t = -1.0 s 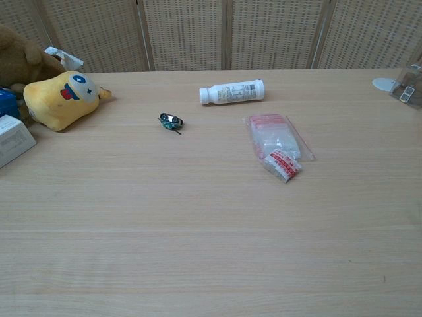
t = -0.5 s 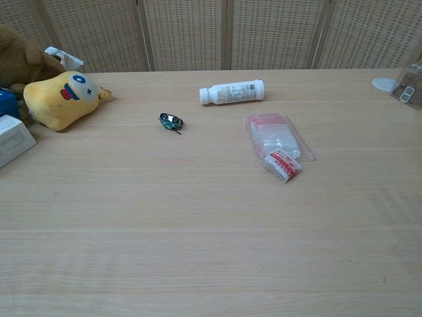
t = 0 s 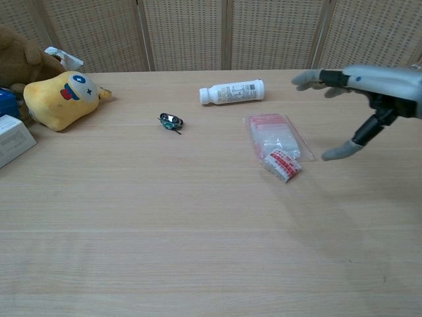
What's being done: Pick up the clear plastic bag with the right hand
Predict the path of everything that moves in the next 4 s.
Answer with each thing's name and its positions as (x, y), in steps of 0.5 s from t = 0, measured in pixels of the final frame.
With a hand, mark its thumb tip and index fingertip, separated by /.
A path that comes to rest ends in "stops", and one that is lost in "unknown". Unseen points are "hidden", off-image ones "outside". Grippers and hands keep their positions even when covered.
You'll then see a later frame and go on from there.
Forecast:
clear plastic zip bag: (278, 137) (278, 137) (278, 137) (278, 137) (278, 137) (277, 141) (275, 143) (267, 117) (258, 90)
small packet with red and white label: (283, 165) (283, 165) (283, 165) (283, 165) (282, 166) (280, 170) (275, 176) (272, 178) (272, 178)
right robot hand: (323, 157)/(293, 82) (295, 172)/(262, 114) (274, 172)/(243, 116) (266, 149)/(252, 96) (263, 149)/(256, 100) (261, 150)/(257, 114) (257, 140)/(260, 121) (248, 109)/(253, 92) (237, 83)/(243, 63)

